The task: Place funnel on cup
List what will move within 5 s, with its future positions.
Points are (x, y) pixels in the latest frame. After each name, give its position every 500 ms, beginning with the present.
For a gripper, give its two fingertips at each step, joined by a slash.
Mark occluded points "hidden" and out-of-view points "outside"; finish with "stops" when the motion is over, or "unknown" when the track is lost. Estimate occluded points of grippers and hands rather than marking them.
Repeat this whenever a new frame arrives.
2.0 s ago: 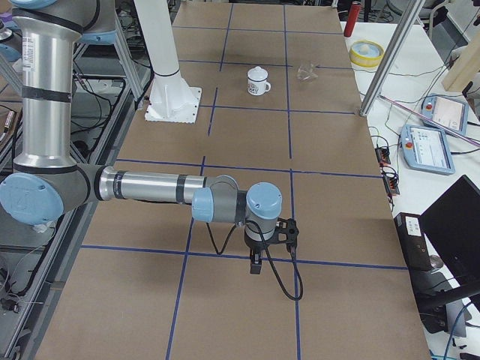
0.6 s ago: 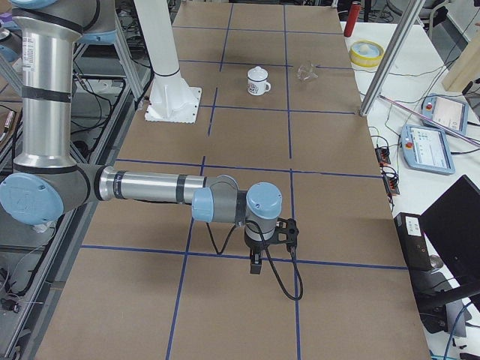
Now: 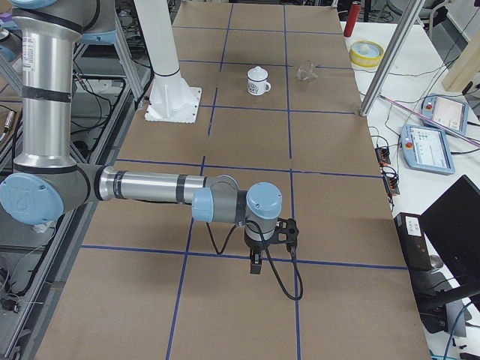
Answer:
white cup lid: (257, 73) (257, 73) (257, 73) (257, 73) (257, 73) (257, 73) (257, 73) (257, 73) (257, 73) (260, 67) (263, 59)
robot's left gripper: outside (276, 1)/(274, 6) (269, 27)/(268, 34) (263, 44)/(261, 52) (258, 60)/(256, 69) (259, 66)/(257, 74) (257, 68)/(256, 74) (256, 69)/(255, 75) (256, 71)/(255, 74) (256, 68)/(255, 72) (262, 54)/(261, 57)

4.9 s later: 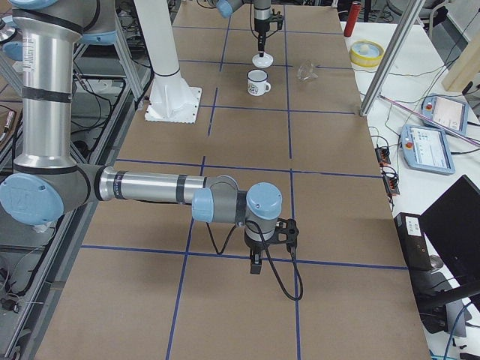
white cup lid: (263, 60) (264, 50) (263, 56) (262, 65) (262, 67) stops
robot's left gripper: (260, 56)/(260, 59) (260, 44)/(259, 47) (260, 54)/(259, 57) (259, 63)/(258, 67) (260, 65)/(259, 69) (261, 64)/(258, 70) (274, 52)/(271, 60) (280, 48)/(284, 55) (289, 61)/(300, 62) (296, 70)/(308, 66) (299, 71)/(312, 66)

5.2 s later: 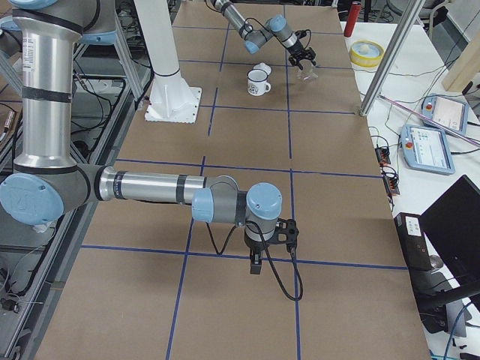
clear funnel: (306, 72) (305, 71) (307, 70) (308, 69) (301, 60) (293, 50) (278, 48) (258, 51) (254, 53) (258, 54) (259, 58)
robot's left gripper: (301, 72)/(312, 68) (305, 72)/(312, 70) (309, 71)/(311, 70) (311, 69)/(313, 68) (313, 61)/(314, 61) (301, 53)/(302, 53) (278, 53)/(278, 54) (254, 59)/(255, 60) (251, 60)/(251, 61) (253, 62)/(252, 63) (254, 63)/(253, 64)

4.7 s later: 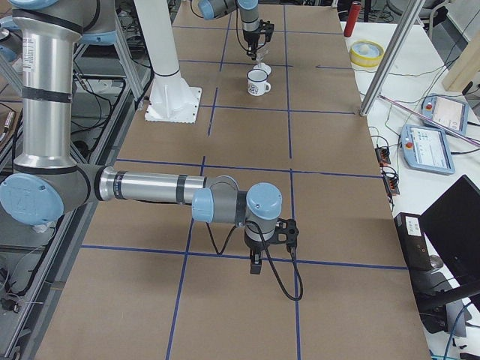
clear funnel: (259, 55) (259, 60) (259, 65) (258, 70) (257, 74) stops
robot's left gripper: (253, 61)/(252, 63) (254, 64)/(254, 65) (255, 70)/(254, 72) (254, 73)/(253, 74) (257, 70)/(251, 80) (260, 59)/(253, 70) (276, 39)/(271, 47) (293, 14)/(289, 21) outside/(289, 6) outside outside

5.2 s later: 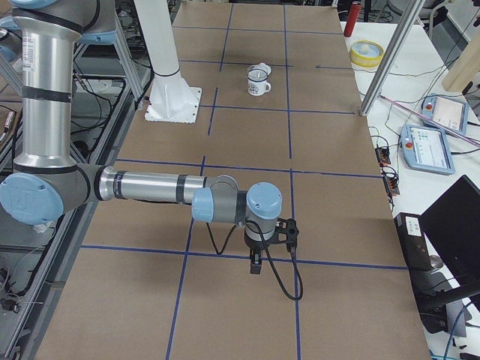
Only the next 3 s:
robot's left gripper: outside outside/(268, 0) outside/(265, 2) stops

